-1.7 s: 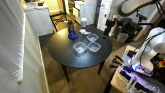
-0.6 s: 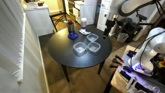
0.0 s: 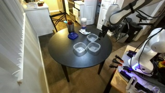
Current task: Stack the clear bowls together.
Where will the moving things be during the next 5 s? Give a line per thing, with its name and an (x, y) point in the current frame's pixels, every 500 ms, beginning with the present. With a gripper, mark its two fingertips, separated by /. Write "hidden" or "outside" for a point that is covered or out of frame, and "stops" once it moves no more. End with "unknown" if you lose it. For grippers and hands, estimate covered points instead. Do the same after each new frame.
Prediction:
clear plastic bowl: (94, 47) (94, 47) (94, 47) (94, 47) (94, 47) (94, 47) (93, 47) (92, 46) (92, 44) (92, 40) (93, 36)
gripper: (103, 37)/(100, 40) (103, 40)/(99, 43) (103, 40)/(99, 44) (103, 39)/(99, 42) (101, 41)/(97, 43) (98, 43)/(94, 46) (96, 45)/(94, 46) (95, 44)/(94, 44) (95, 42)/(94, 42) (95, 39)/(95, 39) (97, 34)/(97, 34)

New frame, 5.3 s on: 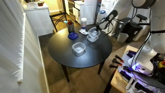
clear plastic bowl: (94, 33) (92, 33) (93, 37) stops
gripper: (98, 31)/(97, 31) (96, 32)/(96, 32) (96, 32)/(95, 33) (97, 30)/(94, 32) (99, 30)/(95, 33) (97, 35)/(93, 38) (93, 41)/(89, 44) (90, 43)/(86, 47) (87, 46)/(83, 48) (86, 47)/(83, 49) (85, 46)/(84, 46)

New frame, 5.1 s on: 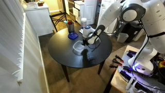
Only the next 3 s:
clear plastic bowl: (79, 47) (83, 40) (89, 35) (93, 34) (92, 37) (92, 39) (92, 39)
gripper: (85, 45)/(85, 46) (88, 40)/(87, 40) (95, 34)/(95, 34) (99, 34)/(98, 34) (98, 36)/(97, 36) (99, 38)/(95, 38) (100, 37)/(95, 38)

